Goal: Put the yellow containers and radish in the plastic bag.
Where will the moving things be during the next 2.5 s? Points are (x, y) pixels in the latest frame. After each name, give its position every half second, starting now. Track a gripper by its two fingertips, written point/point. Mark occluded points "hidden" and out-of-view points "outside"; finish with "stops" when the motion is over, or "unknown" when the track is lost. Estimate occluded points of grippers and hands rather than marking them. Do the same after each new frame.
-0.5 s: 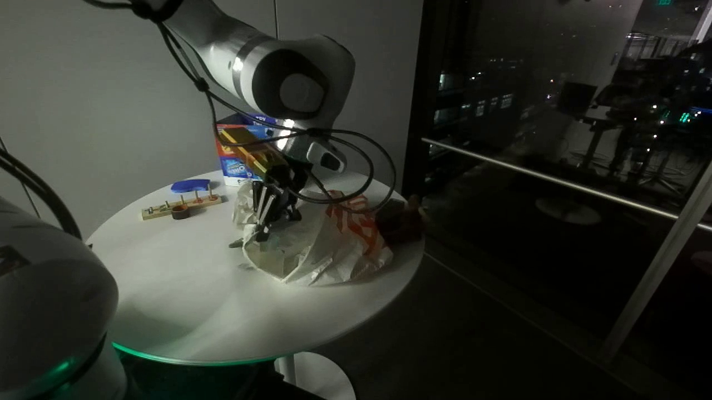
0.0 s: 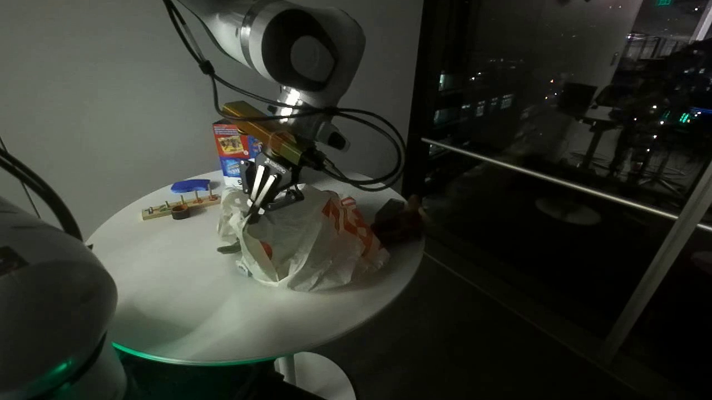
gripper: (254, 224)/(252, 223) (269, 217)/(268, 216) (291, 210)/(290, 210) (283, 229)/(268, 228) (312, 254)/(271, 256) (327, 241)/(284, 247)

